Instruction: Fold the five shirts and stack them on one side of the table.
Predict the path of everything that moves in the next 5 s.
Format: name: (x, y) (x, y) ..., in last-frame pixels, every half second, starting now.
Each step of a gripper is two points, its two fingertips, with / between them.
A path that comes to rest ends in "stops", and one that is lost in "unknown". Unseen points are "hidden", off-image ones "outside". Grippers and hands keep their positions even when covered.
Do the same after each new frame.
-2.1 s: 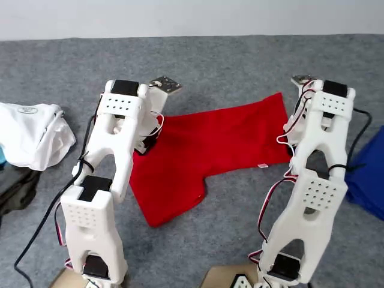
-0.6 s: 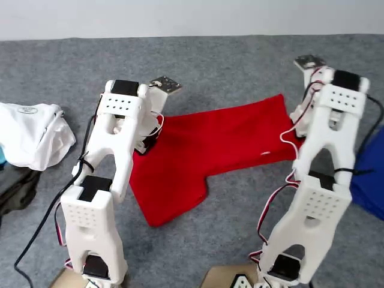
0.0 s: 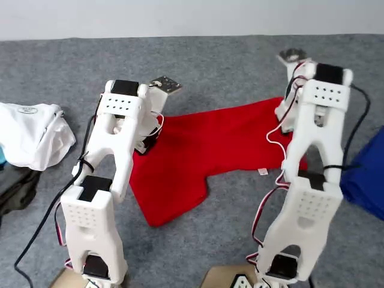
left gripper: (133, 152)/(139, 156) (131, 158)/(137, 161) (127, 170)/(132, 174) (120, 174)/(126, 178) (120, 167)/(128, 171) (124, 153)/(136, 157) (120, 147)/(129, 150) (119, 146)/(127, 149) (119, 146)/(127, 149) (119, 146)/(127, 149) (105, 141)/(115, 143)
right gripper: (284, 133)/(297, 134) (286, 141)/(299, 143) (295, 126)/(307, 128) (302, 118)/(314, 121) (295, 117)/(307, 118) (281, 118)/(292, 117) (271, 113)/(282, 111) (269, 109)/(279, 107) (270, 106)/(277, 104) (270, 103)/(276, 101) (266, 101)/(276, 99)

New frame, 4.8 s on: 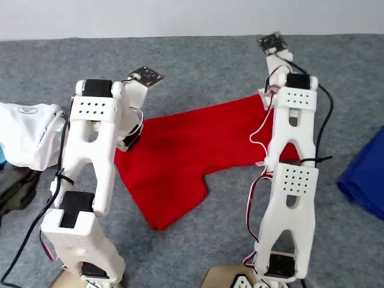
red shirt: (197, 152) (197, 152) (197, 152) (197, 152) (197, 152) (198, 152) (198, 151) (199, 150) (200, 149) (203, 145) (203, 144)
left gripper: (119, 146)/(127, 149) (84, 132)/(98, 133) outside outside outside outside outside outside outside outside outside
right gripper: (269, 101)/(279, 99) (261, 102)/(272, 99) (247, 127)/(258, 123) (205, 184)/(211, 174) (186, 220)/(191, 207) (181, 217)/(185, 204) (178, 209)/(182, 200) (175, 202)/(179, 195) (171, 190)/(174, 185) (162, 163)/(165, 159) (159, 152)/(163, 147)

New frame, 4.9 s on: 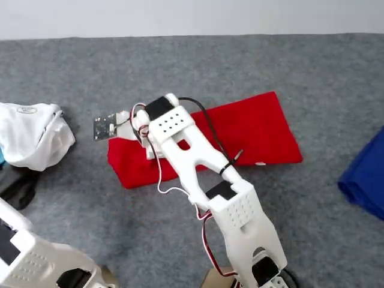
right gripper: (157, 153)/(160, 149) (168, 148)/(174, 139) (171, 149)/(178, 140) (182, 160)/(190, 152) (175, 150)/(183, 142) (169, 149)/(176, 141) (175, 163)/(182, 156) (196, 157)/(205, 151) (221, 145)/(232, 141) (246, 133)/(259, 130) (255, 131)/(270, 128)

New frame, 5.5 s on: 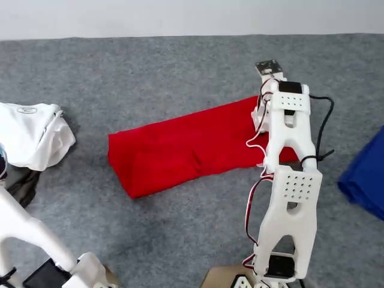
red shirt: (203, 145) (213, 144) (229, 143) (224, 145) (210, 147) (196, 149) (193, 151) (193, 153) stops
right gripper: (261, 132)/(277, 129) (274, 135)/(280, 134) (290, 133)/(295, 133) (266, 135)/(270, 135) (220, 143)/(224, 141) (174, 151)/(178, 148) (166, 159)/(170, 156) (168, 168)/(172, 165) (166, 178)/(173, 175) (162, 185)/(169, 182) (158, 192)/(166, 189)

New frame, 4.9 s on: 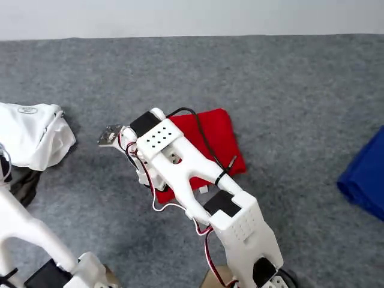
right gripper: (158, 191)/(166, 188) (160, 196)/(166, 193) (163, 199)/(169, 196) (167, 200)/(174, 197) (154, 170)/(163, 164) (142, 152)/(150, 144) (142, 145)/(149, 138) (148, 133)/(152, 129) (150, 122)/(154, 118) (148, 126)/(155, 119) (152, 131)/(159, 123)

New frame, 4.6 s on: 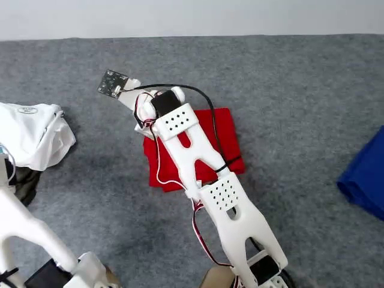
left gripper: (10, 197)/(14, 192) (10, 197)/(14, 192) (10, 196)/(15, 191) (10, 196)/(15, 191) (11, 195)/(16, 190) (11, 195)/(16, 190) (13, 197)/(18, 192) (17, 201)/(23, 196) stops
right gripper: (146, 131)/(154, 123) (153, 131)/(161, 123) (157, 140)/(165, 133) (162, 148)/(169, 143) (165, 160)/(171, 156) (163, 172)/(169, 169) (171, 161)/(177, 158) (199, 156)/(212, 152) (211, 160)/(237, 156) (211, 159)/(244, 156) (210, 158)/(231, 155)

